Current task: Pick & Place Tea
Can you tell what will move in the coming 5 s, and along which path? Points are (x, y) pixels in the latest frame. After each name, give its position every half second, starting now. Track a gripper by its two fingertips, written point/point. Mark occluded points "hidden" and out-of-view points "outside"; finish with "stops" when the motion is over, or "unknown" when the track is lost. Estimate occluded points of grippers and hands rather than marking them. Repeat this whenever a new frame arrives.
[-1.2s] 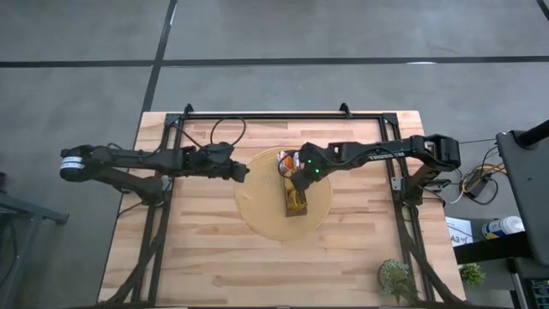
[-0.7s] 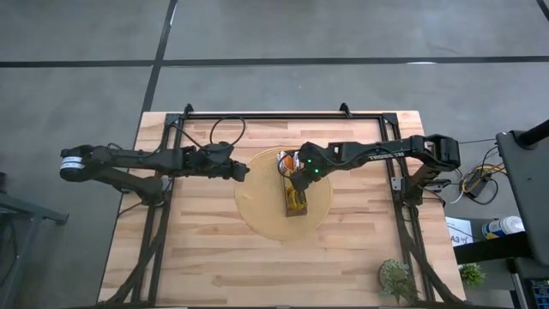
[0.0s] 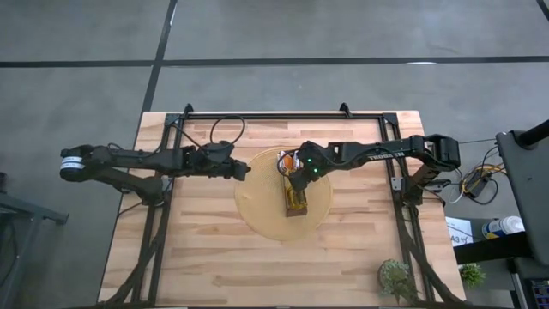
robot's left gripper: (251, 167)/(251, 167) (258, 168)/(258, 168) (260, 169)/(260, 169) (260, 168)/(260, 168) (261, 168)/(261, 168) (261, 168)/(261, 168) (261, 168)/(261, 168) (261, 168)/(261, 168) (258, 166)/(258, 166) (249, 171)/(249, 171) (226, 178)/(226, 178)
robot's right gripper: (295, 179)/(295, 179) (294, 178)/(294, 178) (295, 178)/(295, 178) (292, 172)/(292, 172) (287, 175)/(287, 175) (287, 180)/(287, 180) (288, 174)/(288, 174) (301, 180)/(301, 180) (318, 183)/(318, 183) (322, 192)/(322, 192) (330, 198)/(330, 198)

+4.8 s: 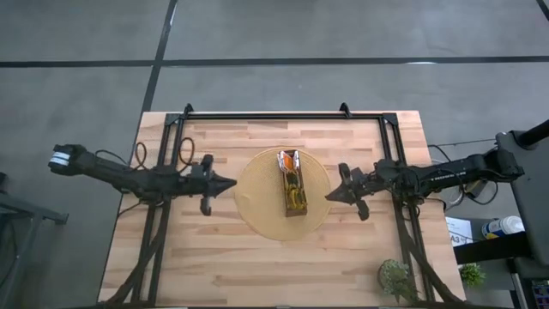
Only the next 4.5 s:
robot's left gripper: (236, 181)/(236, 181) (223, 185)/(223, 185) (223, 186)/(223, 186) (224, 188)/(224, 188) (223, 182)/(223, 182) stops
robot's right gripper: (325, 198)/(325, 198) (338, 198)/(338, 198) (343, 198)/(343, 197) (345, 205)/(345, 205) (344, 194)/(344, 194) stops

